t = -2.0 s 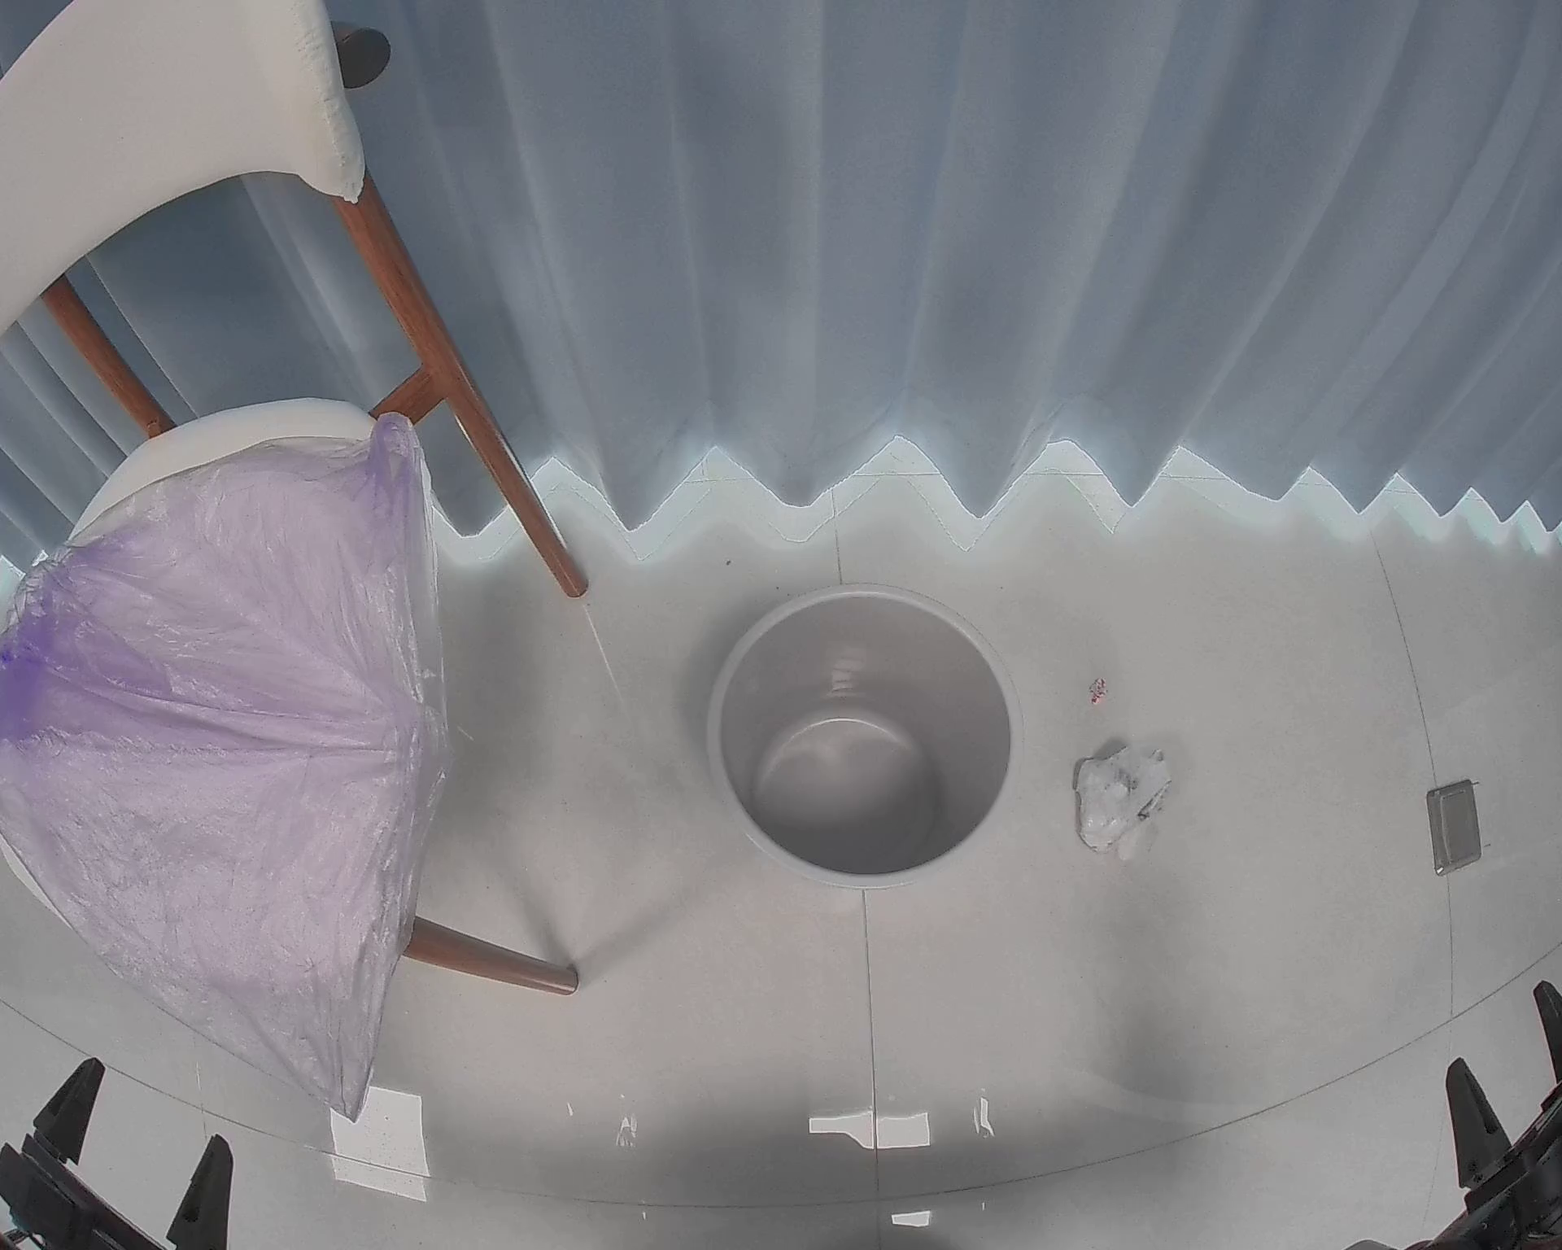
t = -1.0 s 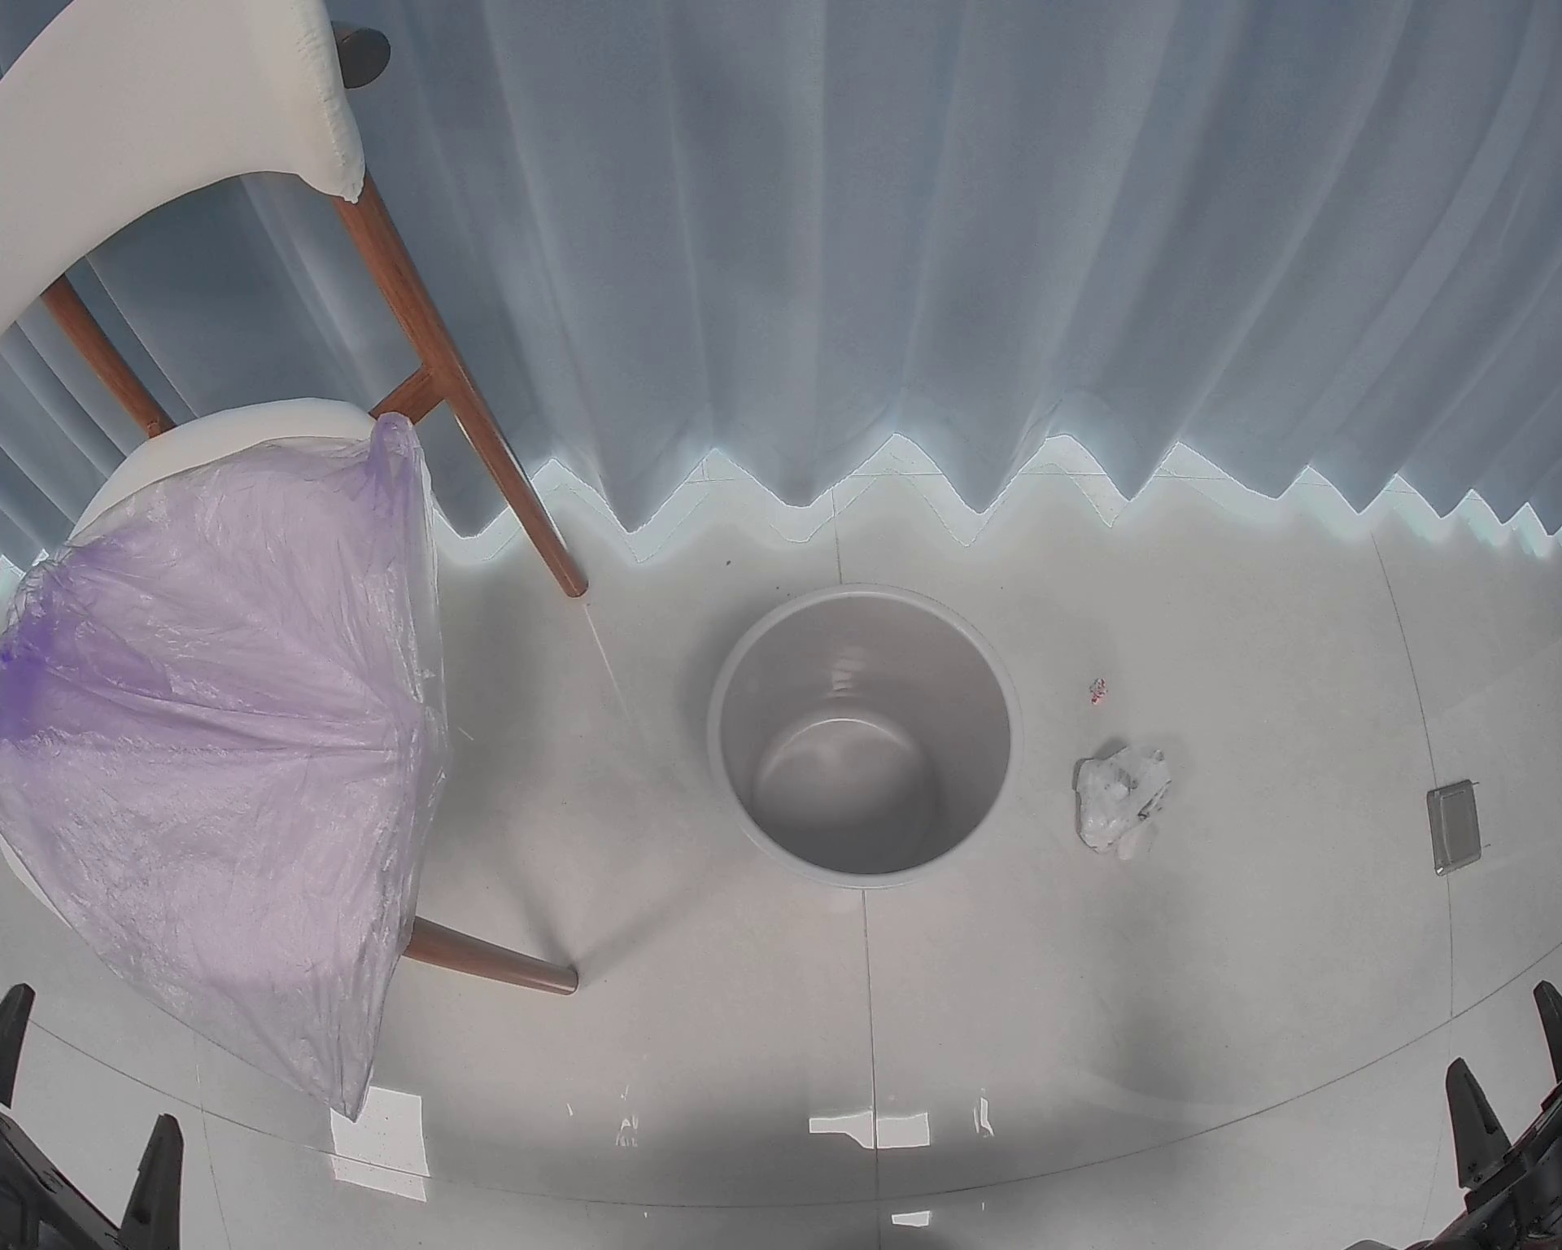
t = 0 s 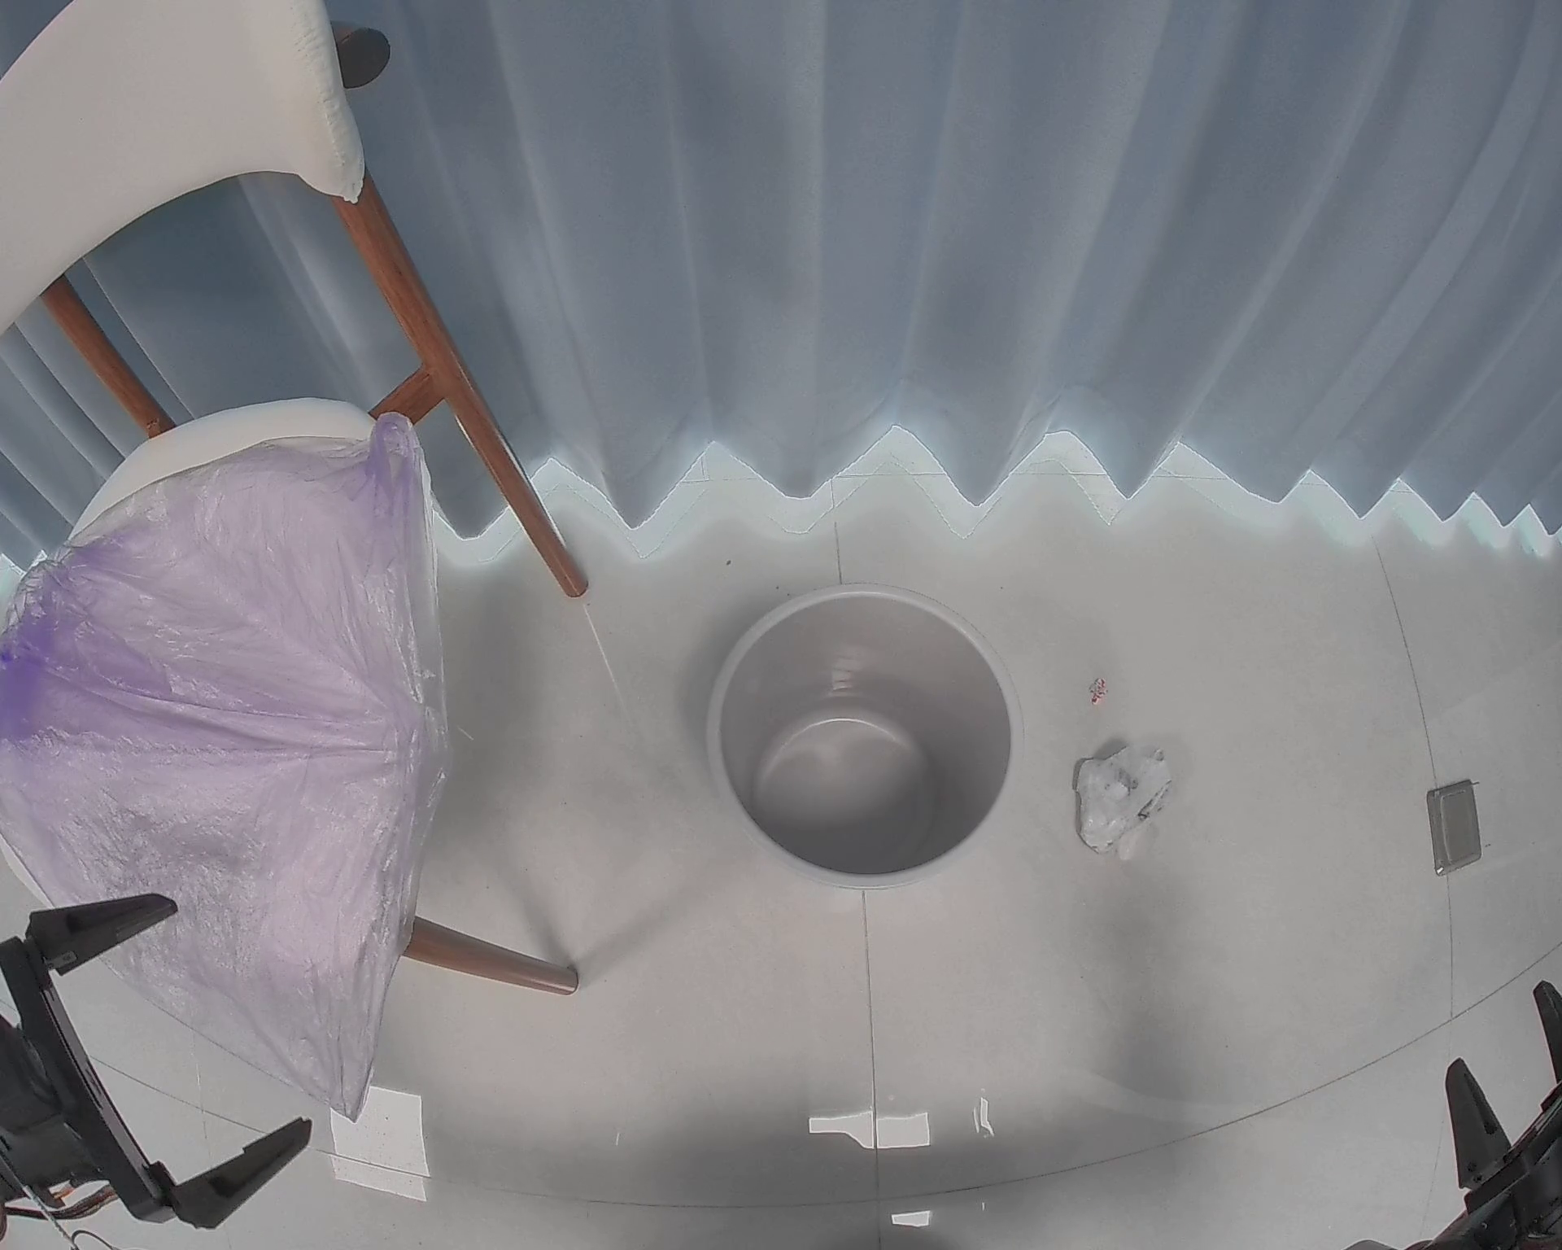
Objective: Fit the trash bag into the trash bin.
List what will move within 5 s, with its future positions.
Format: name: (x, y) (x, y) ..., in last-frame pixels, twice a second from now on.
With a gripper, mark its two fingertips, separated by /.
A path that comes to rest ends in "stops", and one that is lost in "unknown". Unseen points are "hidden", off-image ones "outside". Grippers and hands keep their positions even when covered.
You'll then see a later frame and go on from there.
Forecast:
purple translucent trash bag: (244, 737) (244, 737) (244, 737) (244, 737) (244, 737) (244, 737) (275, 717) (305, 697) (383, 677) (493, 657) (615, 645)
robot's left gripper: (173, 907)/(302, 1118) (179, 795)/(309, 985) (278, 693)/(432, 848) (316, 739)/(469, 887) (351, 749)/(485, 886) (334, 700)/(467, 823) (391, 712)/(400, 718) (417, 629)/(428, 634) (466, 496)/(479, 498) (622, 429)/(634, 431) (826, 302)/(841, 298)

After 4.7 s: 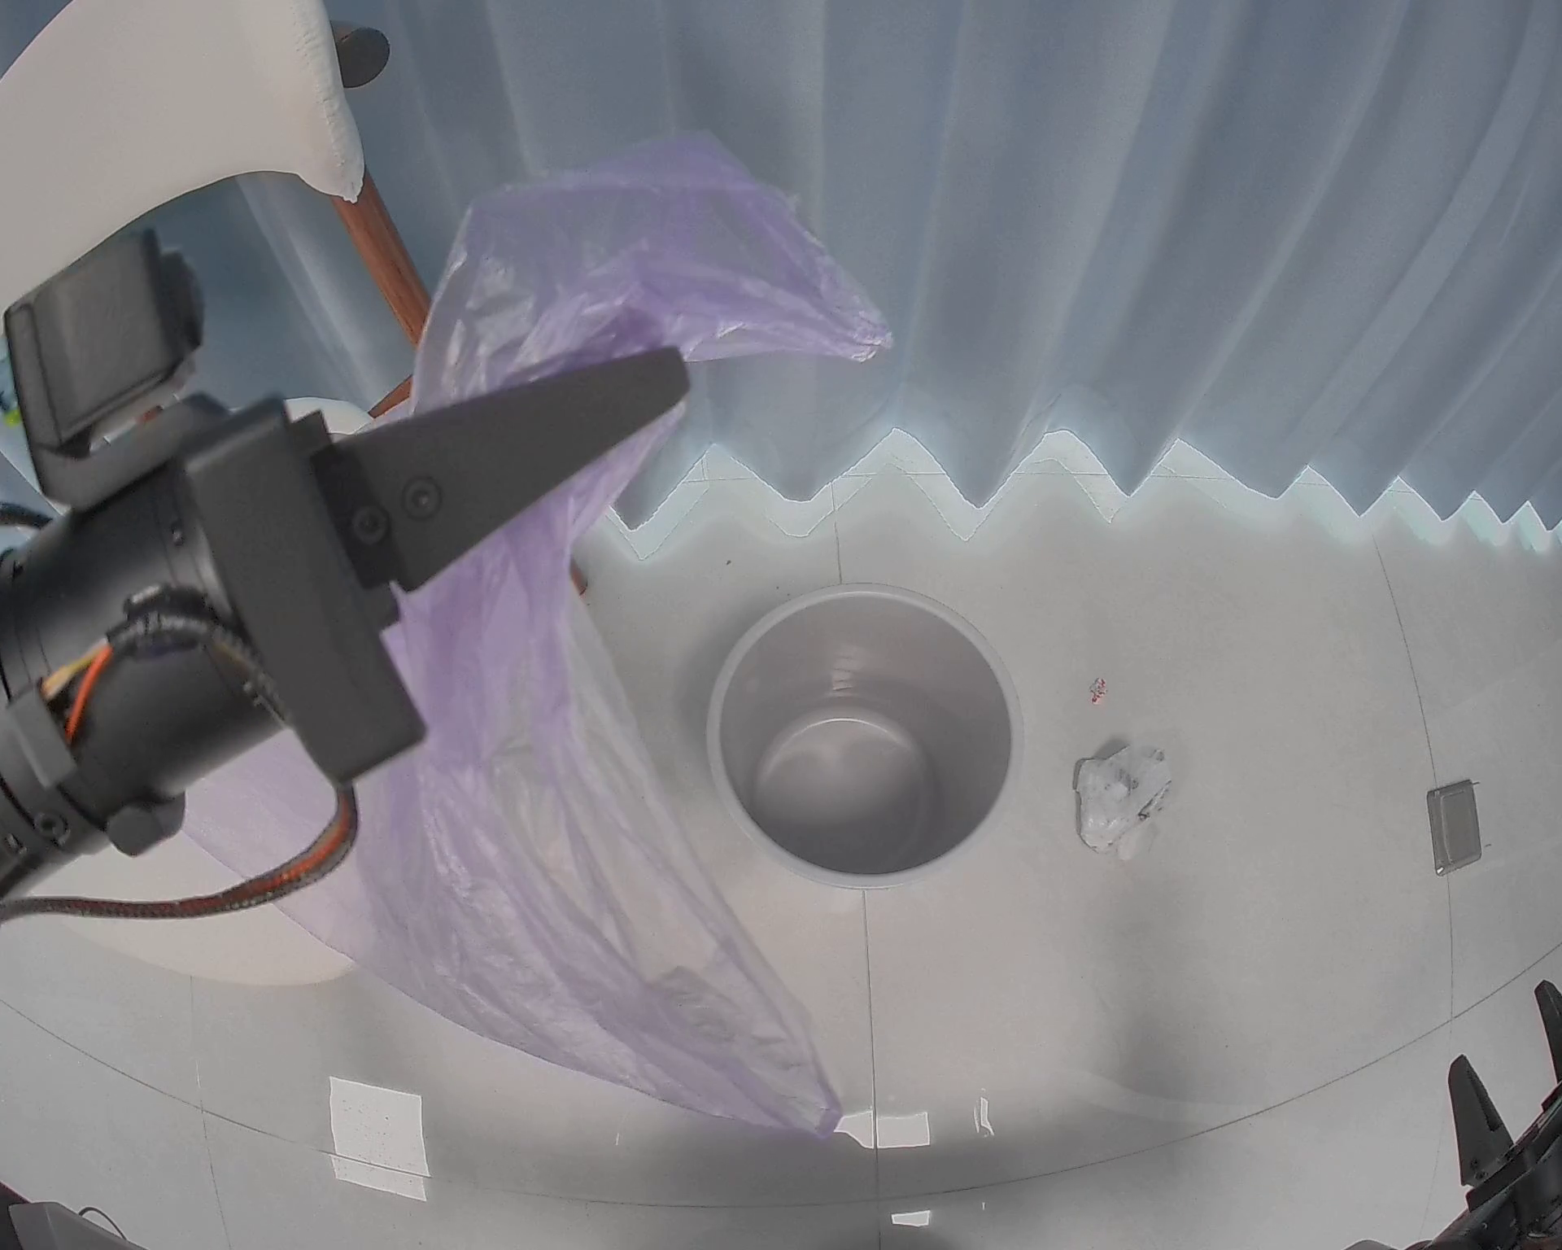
purple translucent trash bag: (537, 649) (668, 642) (798, 635) (901, 634) (890, 653) (871, 664) (862, 693) (864, 757) (866, 811) (871, 851) (874, 883)
gray round trash bin: (862, 737) (862, 737) (862, 737) (862, 737) (862, 737) (862, 737) (865, 762) (869, 826) (872, 858) stops
robot's left gripper: (674, 364)/(686, 362) (896, 305)/(911, 301) (1047, 170)/(1062, 162) (1052, 305)/(1065, 300) (903, 483)/(913, 482) (866, 483)/(874, 482) (831, 554)/(839, 553) (857, 587)/(866, 586) (898, 668)/(907, 672) (944, 860)/(950, 868) (946, 876)/(952, 885)
robot's right gripper: (1454, 1070)/(1533, 997) (1454, 1069)/(1533, 997) (1454, 1070)/(1533, 997) (1453, 1070)/(1532, 998) (1454, 1070)/(1532, 998) (1454, 1070)/(1532, 997) (1454, 1070)/(1532, 997) (1453, 1071)/(1532, 998) (1449, 1076)/(1532, 997) (1449, 1077)/(1528, 1000) (1508, 1002)/(1542, 941)

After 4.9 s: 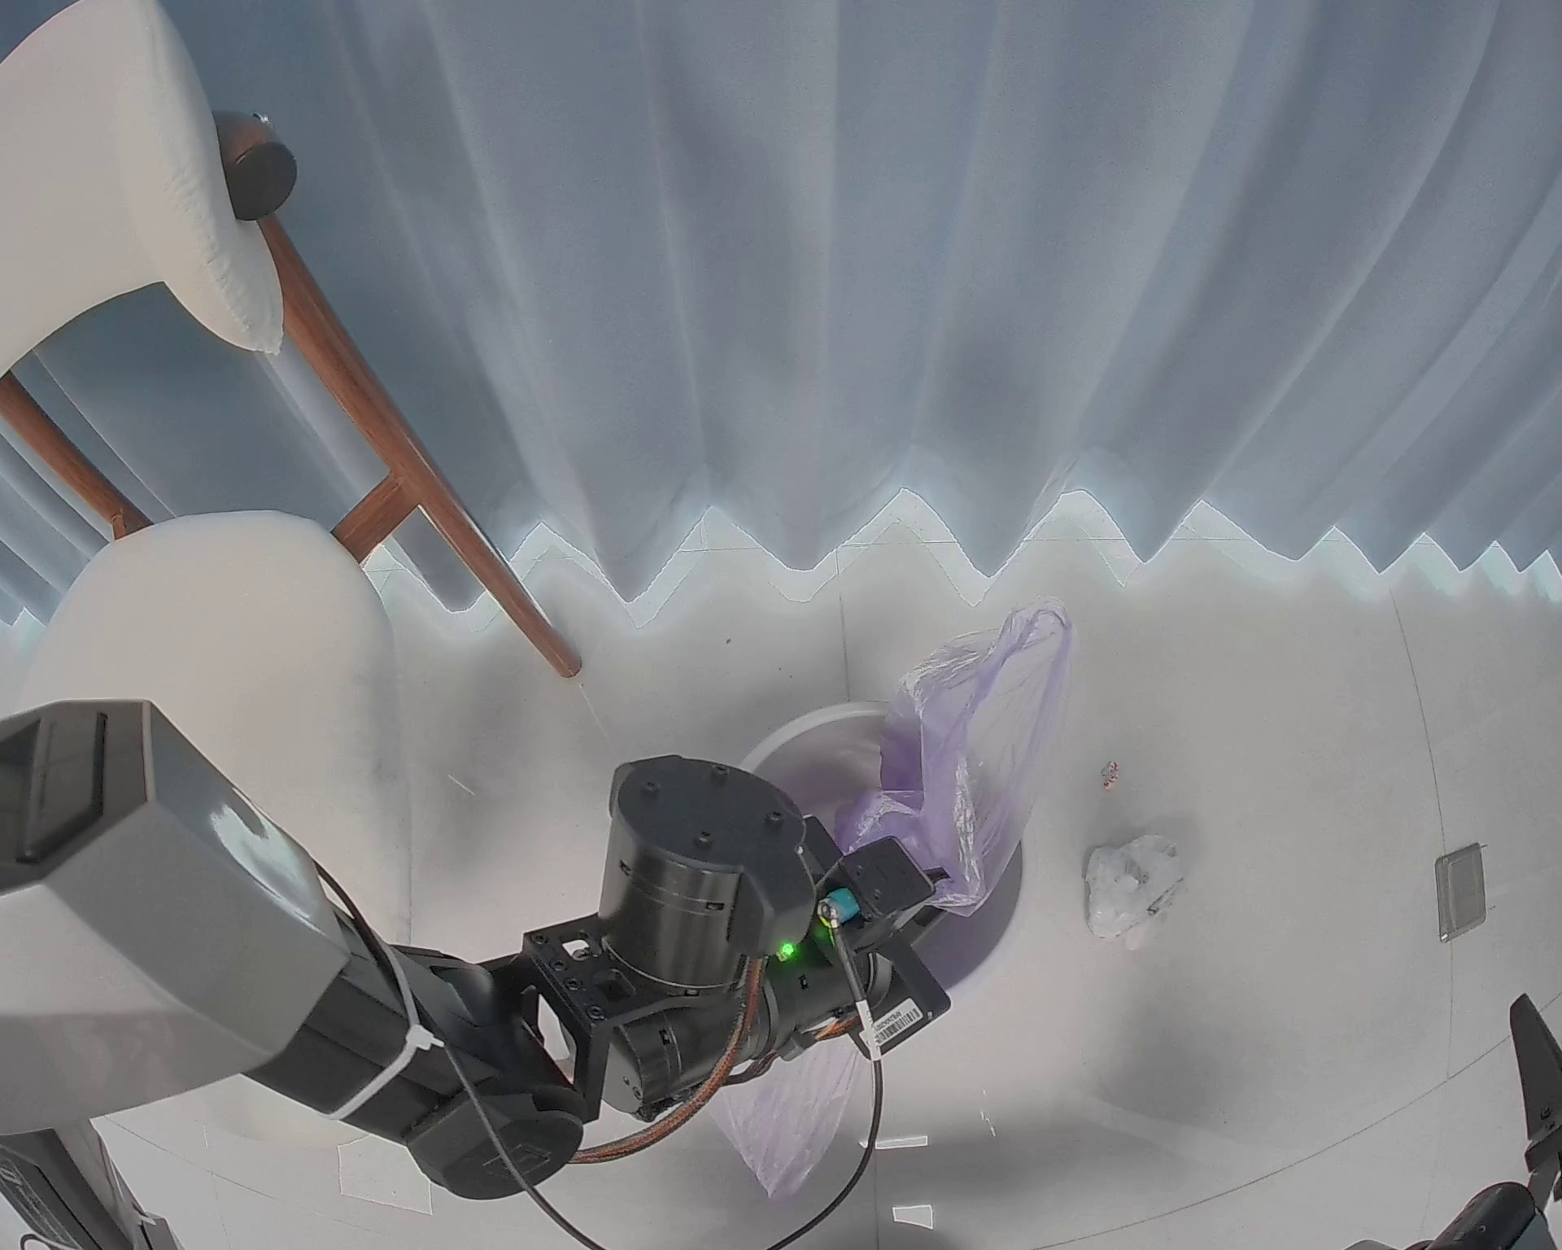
purple translucent trash bag: (874, 884) (877, 878) (877, 873) (874, 869) (869, 874) (865, 874) (851, 851) (860, 835) (865, 835) (871, 835) (871, 813)
robot's left gripper: (948, 881)/(954, 889) (942, 854)/(950, 862) (940, 843)/(947, 851) (926, 837)/(933, 845) (920, 844)/(927, 852) (910, 847)/(918, 854) (775, 814)/(783, 822) (735, 776)/(744, 783) (741, 771)/(750, 774) (759, 772)/(767, 774) (794, 686)/(800, 683)
robot's right gripper: (1514, 1011)/outside (1349, 1030)/(1363, 1019) (1129, 897)/(1186, 946) (1009, 750)/(1091, 824) (950, 710)/(1021, 768) (975, 721)/(981, 725) (1004, 754)/(1010, 756) (1014, 813)/(1020, 814) (1034, 798)/(1040, 798) (1080, 817)/(1085, 817) (1070, 765)/(1074, 765)

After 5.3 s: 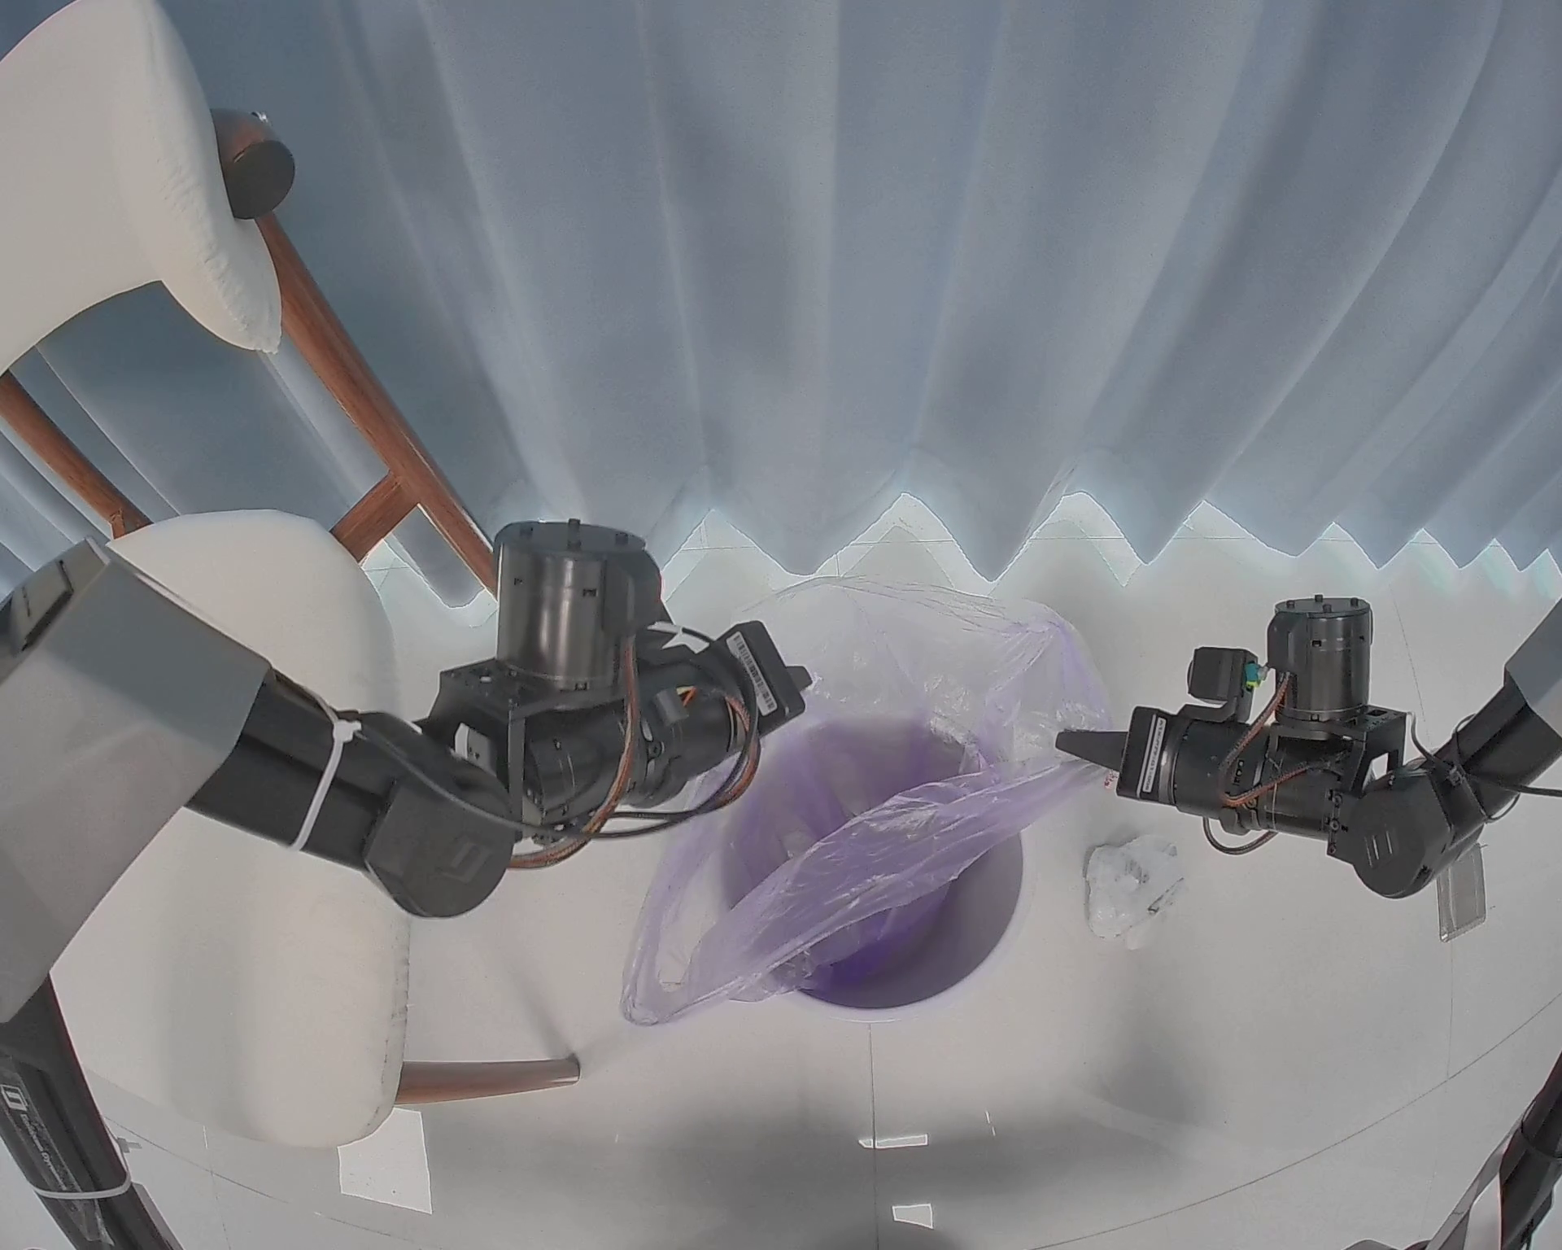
robot's left gripper: (797, 684)/(803, 680) (768, 653)/(774, 649) (740, 735)/(747, 733) (720, 769)/(727, 767) (690, 761)/(697, 759) (678, 775)/(685, 773) (676, 784)/(683, 781) (678, 809)/(686, 807) (670, 808)/(678, 806) (636, 830)/(644, 828) (641, 886)/(649, 884)
robot's right gripper: (1061, 750)/(1066, 751) (1064, 688)/(1068, 689) (1068, 744)/(1072, 745) (1076, 790)/(1080, 791) (1070, 809)/(1115, 817) (1061, 649)/(1114, 744) (929, 635)/(1000, 752) (843, 672)/(942, 760) (887, 756)/(899, 761) (1023, 807)/(1029, 810) (1092, 827)/(1097, 828)

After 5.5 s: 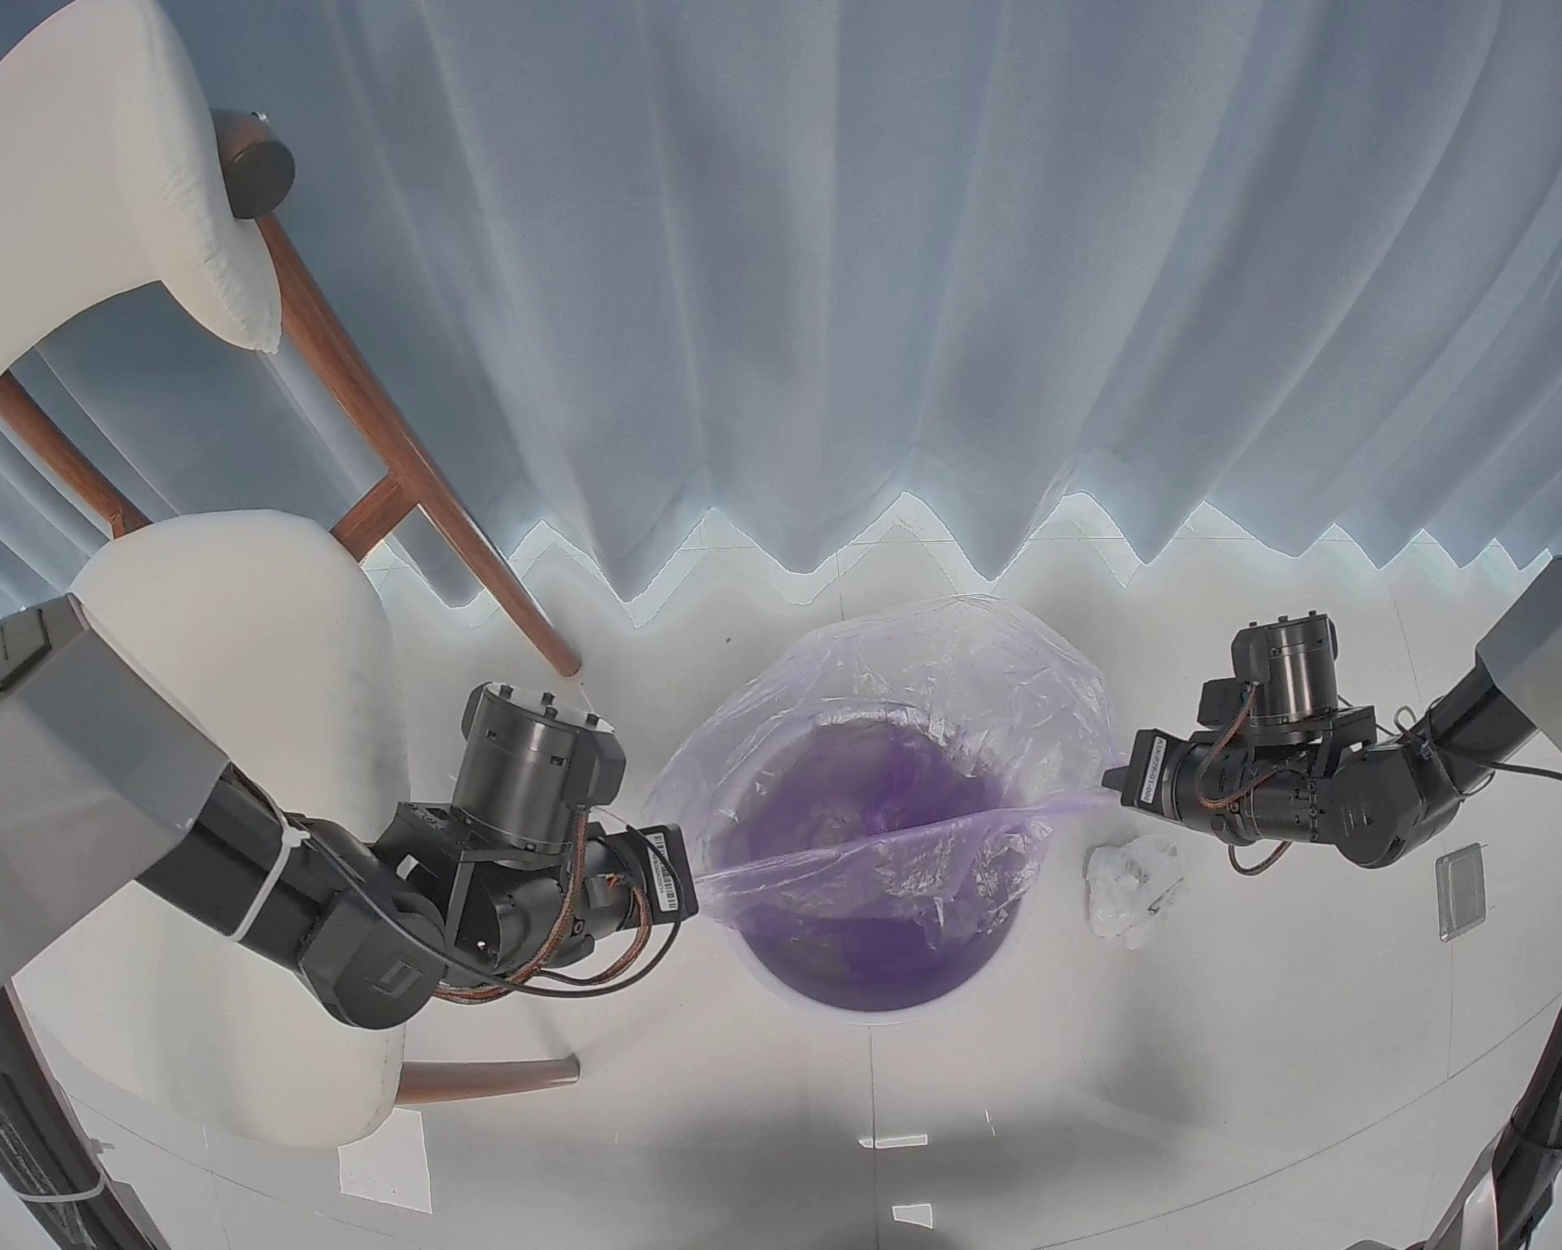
purple translucent trash bag: (879, 791) (871, 819) (860, 848) (857, 875) (858, 875) (857, 869) (857, 869) (857, 869) (857, 869) (859, 875) (867, 904)
robot's left gripper: (660, 868)/(668, 866) (652, 911)/(660, 910) (634, 946)/(642, 945) (615, 985)/(623, 986) (601, 940)/(608, 942) (581, 916)/(709, 941) (608, 917)/(748, 940) (723, 916)/(858, 990) (798, 940)/(900, 1036) (849, 1004)/(853, 1009) (843, 1129)/(847, 1134)
robot's right gripper: (1105, 787)/(1110, 789) (1088, 851)/(1094, 852) (1057, 925)/(1062, 926) (1058, 980)/(1064, 980) (1068, 966)/(1088, 964) (1073, 952)/(1157, 947) (1107, 949)/(1188, 948) (1124, 937)/(1204, 936) (1131, 925)/(1209, 930) stops

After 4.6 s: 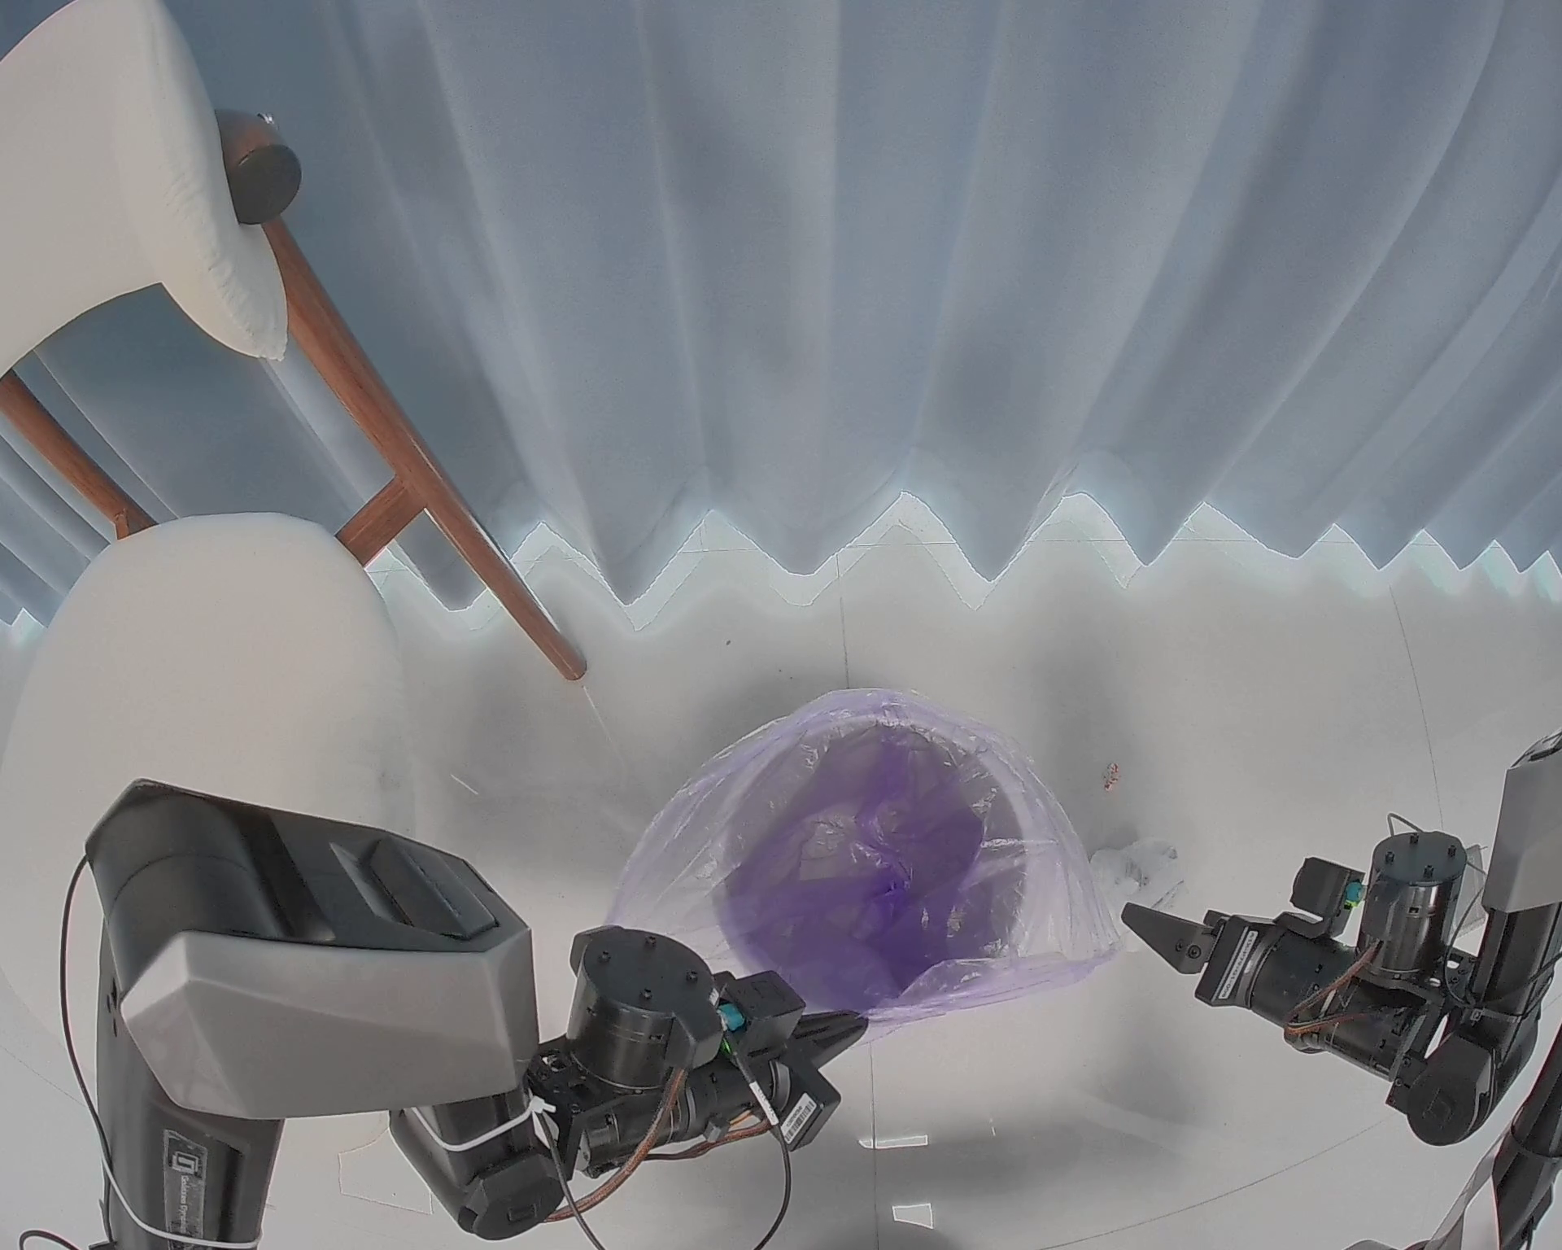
purple translucent trash bag: (859, 877) (869, 911) (869, 913) (857, 906) (857, 906) (857, 906) (857, 906) (855, 905) (844, 901) (827, 894) (844, 894)
gray round trash bin: (874, 862) (879, 869) (881, 869) (879, 869) (879, 869) (879, 869) (879, 869) (877, 869) (865, 872) (847, 881) (866, 881)
robot's left gripper: (854, 1019)/(859, 1024) (833, 1145)/(837, 1150) (823, 1128)/(841, 1149) (795, 1075)/(897, 1180) (706, 1060)/(852, 1144) (722, 988)/(886, 1010) (750, 874)/(906, 850) (869, 931)/(1044, 910) (691, 1044)/(835, 1157) (574, 978)/(695, 1114) (534, 950)/(655, 1068)
robot's right gripper: (1128, 924)/(1206, 932) (1130, 922)/(1208, 932) (1133, 921)/(1212, 931) (1138, 895)/(1201, 935) (1057, 908)/(1130, 956) (958, 881)/(1056, 913) (950, 912)/(1055, 923) (936, 906)/(1042, 915) (926, 892)/(1033, 898) (959, 892)/(973, 893) (1009, 858)/(1024, 857)

